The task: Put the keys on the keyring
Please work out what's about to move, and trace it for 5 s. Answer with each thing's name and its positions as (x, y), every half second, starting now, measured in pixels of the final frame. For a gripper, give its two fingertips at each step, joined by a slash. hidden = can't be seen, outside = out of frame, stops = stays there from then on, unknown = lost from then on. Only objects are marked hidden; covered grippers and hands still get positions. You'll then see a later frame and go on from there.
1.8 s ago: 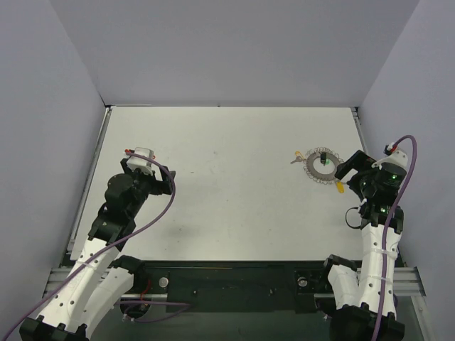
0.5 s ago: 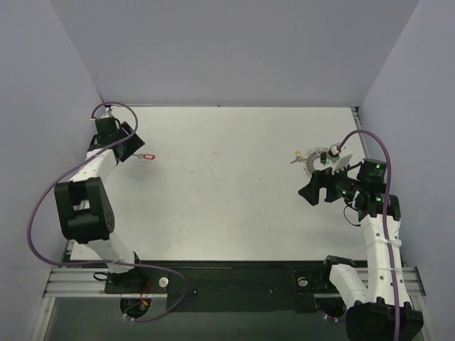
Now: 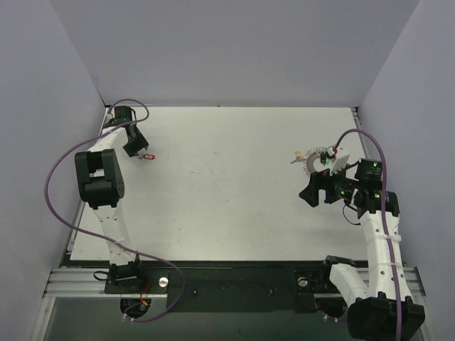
key with red tag: (144, 156) (144, 156) (144, 156) (208, 190) (273, 224) (284, 224) stops
robot's left gripper: (138, 155)/(145, 151) (140, 157)/(144, 155) (142, 156)/(142, 156) (206, 154)/(206, 154) (276, 216)/(276, 216) (284, 215)/(285, 215) (267, 197)/(274, 200) (201, 159)/(222, 164) (190, 179)/(209, 191) (186, 177)/(206, 189) (186, 176)/(206, 189)
robot's right gripper: (300, 194)/(319, 186) (301, 194)/(320, 185) (301, 195)/(320, 186) (307, 194)/(327, 186) (318, 190)/(339, 186) (318, 190)/(339, 187) (317, 191)/(338, 187) (306, 204)/(323, 194) (289, 215)/(298, 203) (297, 215)/(287, 203) (290, 213)/(283, 206)

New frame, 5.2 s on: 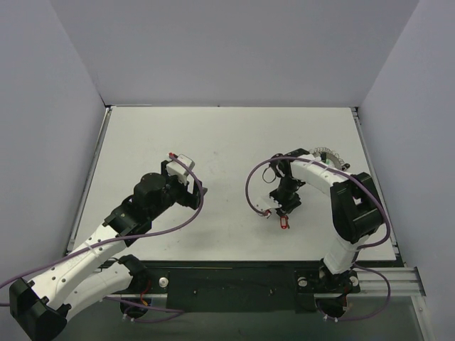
key with red tag: (284, 221) (284, 221) (284, 221) (284, 222) (286, 222) (286, 224) (281, 230) stops
robot's left gripper: (186, 177)/(206, 189) (186, 176)/(206, 189) (187, 177)/(206, 189) (187, 177)/(206, 189) (201, 185)/(213, 197) (260, 230)/(262, 237) (277, 225)/(278, 228) (281, 225)/(282, 229) stops
robot's right gripper: (288, 213)/(282, 207) (288, 216)/(283, 212) (286, 216)/(283, 214) (286, 217)/(284, 216) (288, 209)/(287, 207) (285, 221)/(285, 219) (285, 228)/(285, 225) stops

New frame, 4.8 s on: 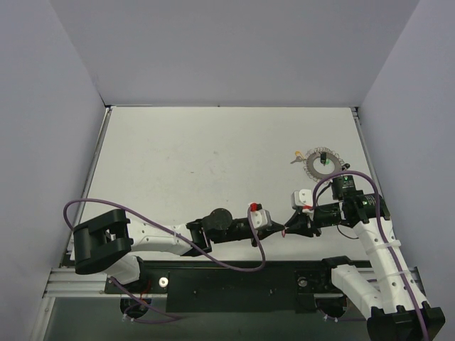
key with red tag: (284, 232) (283, 231) (284, 229) (290, 227) (305, 225) (316, 230) (318, 225) (316, 218) (312, 209) (308, 205) (308, 204)
robot's left gripper: (283, 228)/(283, 228) (283, 226)/(283, 226) (283, 226)/(283, 226) (266, 212)/(270, 222) (229, 211)/(237, 225) (222, 214)/(233, 227) (218, 212)/(230, 225) (216, 215)/(228, 228) (214, 213)/(227, 225) stops
robot's right gripper: (285, 231)/(285, 225) (285, 230)/(285, 224) (286, 228)/(285, 226) (291, 222)/(291, 220) (307, 222)/(308, 221) (320, 229)/(321, 227) (328, 231)/(329, 230) (323, 221)/(324, 220) (310, 205)/(311, 204) (306, 203)/(307, 202) (306, 203)/(307, 202)

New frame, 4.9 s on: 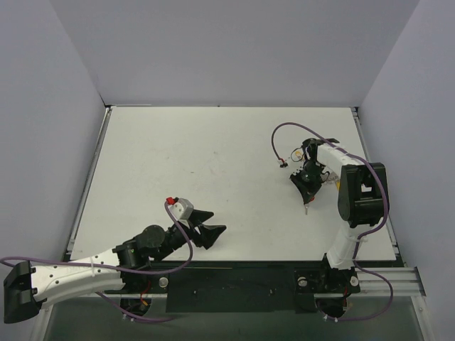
robot's right gripper: (306, 203)/(307, 202) (305, 200)/(307, 198) (318, 181)/(323, 176) (315, 173)/(323, 168) (323, 178)/(329, 177) (320, 179)/(326, 177) stops

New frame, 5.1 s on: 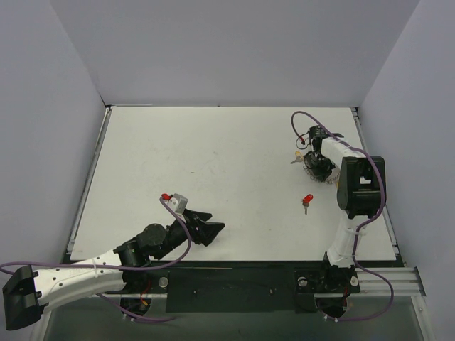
large metal keyring with keys: (323, 166) (323, 165) (309, 166) (282, 169) (259, 197) (264, 226) (264, 223) (264, 229) stops
robot's left gripper: (211, 215)/(224, 223) (211, 215)/(224, 224) (208, 205)/(223, 213) (215, 196)/(229, 206) (211, 192)/(222, 208) (233, 201)/(239, 214) (248, 204)/(253, 216) (254, 207)/(257, 215) (256, 209)/(258, 216) (260, 212)/(262, 216) (263, 214)/(264, 217)
robot's right gripper: (322, 181)/(325, 180) (322, 176)/(324, 175) (318, 156)/(320, 156) (286, 148)/(288, 148) (264, 180)/(264, 179) (264, 212)/(263, 210) (262, 214)/(261, 212) stops

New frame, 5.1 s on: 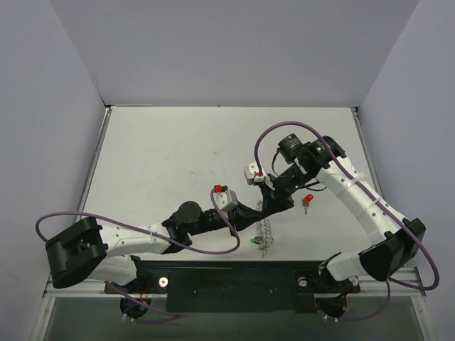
large metal keyring with keys: (263, 230) (259, 229) (254, 229) (256, 229) (257, 228) (257, 227) (258, 227) (264, 224) (269, 227) (271, 229) (272, 230)
robot's left gripper: (264, 215)/(264, 215) (258, 217)/(258, 217) (255, 218)/(255, 218) (256, 218)/(256, 218) (256, 215)/(256, 215) (255, 213)/(255, 213) (255, 213)/(255, 213) (235, 203)/(242, 217) (250, 208)/(254, 216) (265, 208)/(268, 214) (268, 210)/(271, 215)
robot's right gripper: (263, 216)/(262, 214) (263, 219)/(260, 210) (269, 226)/(265, 211) (262, 219)/(260, 211) (256, 217)/(255, 212) (256, 215)/(256, 211) (256, 213)/(256, 211) (264, 212)/(264, 210) (273, 214)/(272, 212) stops

